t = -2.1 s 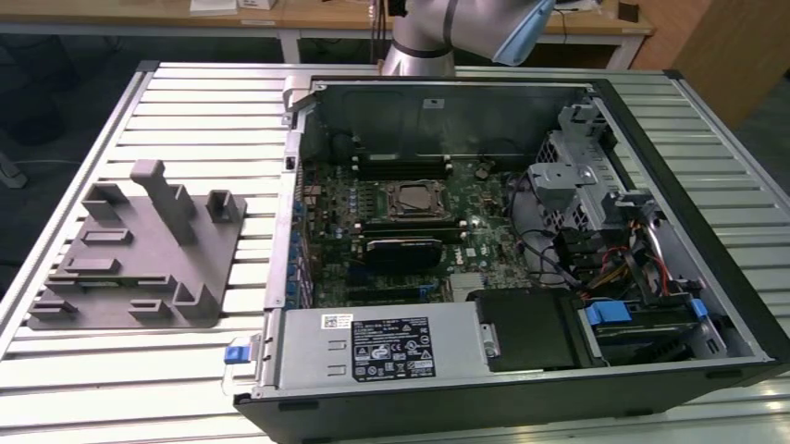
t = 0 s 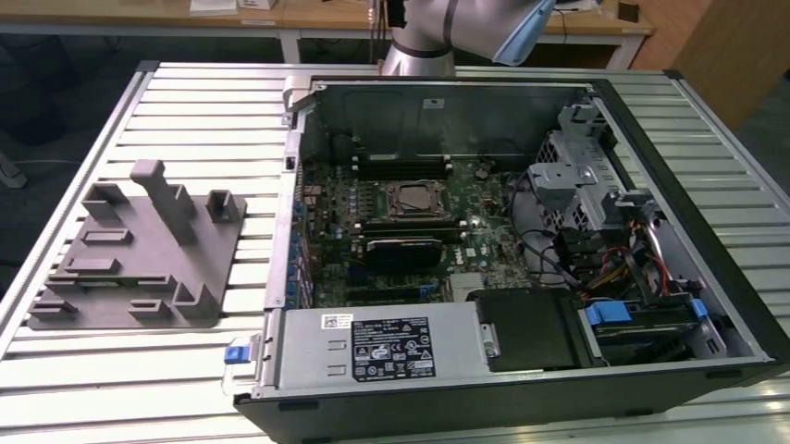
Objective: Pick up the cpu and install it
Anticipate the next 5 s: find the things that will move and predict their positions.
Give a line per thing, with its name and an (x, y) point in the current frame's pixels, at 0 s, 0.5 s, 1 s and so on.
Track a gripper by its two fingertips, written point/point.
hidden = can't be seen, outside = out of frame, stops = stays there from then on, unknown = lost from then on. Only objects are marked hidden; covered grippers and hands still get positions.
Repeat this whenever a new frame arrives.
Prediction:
gripper: (395, 20)/(395, 20) (395, 26)/(394, 26) (395, 28)/(394, 28) (395, 29)/(394, 29) (395, 29)/(394, 29) (395, 30)/(394, 30) (394, 44)/(393, 44) (394, 49)/(393, 49) (393, 54)/(393, 54) (393, 58)/(393, 58) (393, 63)/(393, 63)

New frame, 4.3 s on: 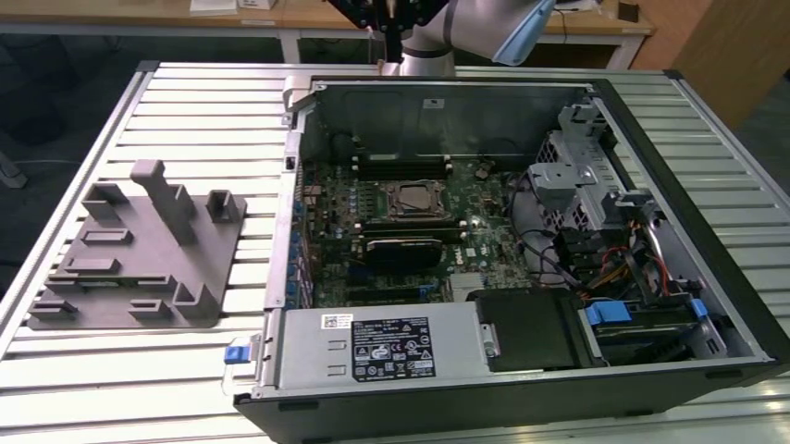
gripper: (393, 56)/(393, 56) (393, 61)/(392, 61) (395, 65)/(395, 65) (405, 70)/(404, 70) (411, 74)/(410, 74) (412, 78)/(411, 78) (412, 82)/(412, 82) (415, 89)/(414, 89) (417, 96)/(416, 96) (419, 103)/(419, 103) (421, 109)/(421, 109)

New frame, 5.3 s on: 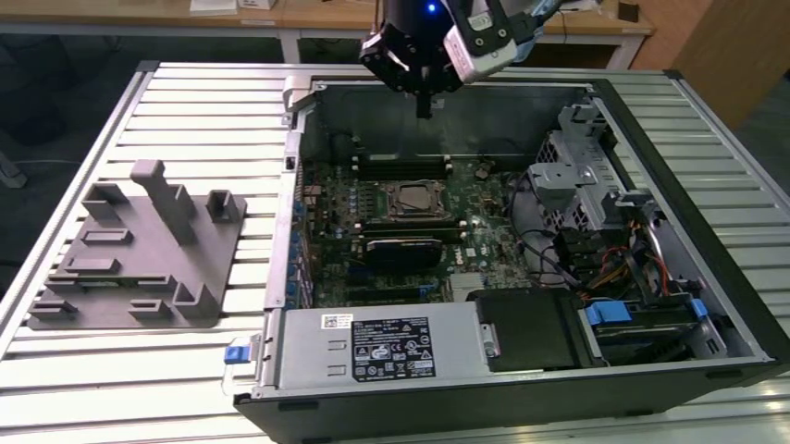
gripper: (422, 112)/(422, 112) (424, 116)/(423, 116) (429, 120)/(429, 120) (433, 123)/(433, 123) (434, 126)/(434, 126) (435, 128)/(434, 128) (435, 130)/(434, 130) (435, 134)/(435, 134) (436, 136)/(435, 136) stops

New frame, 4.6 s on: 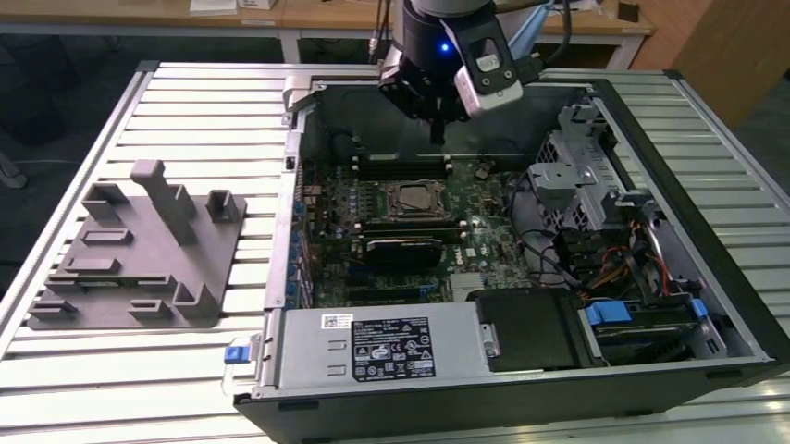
gripper: (436, 139)/(436, 139) (437, 143)/(436, 143) (437, 149)/(436, 149) (436, 153)/(436, 153) (435, 158)/(434, 158) (434, 161)/(433, 161) (431, 163)/(430, 163) (428, 165)/(428, 165) (427, 168)/(426, 168) (425, 171)/(424, 171) (424, 175)/(424, 175)

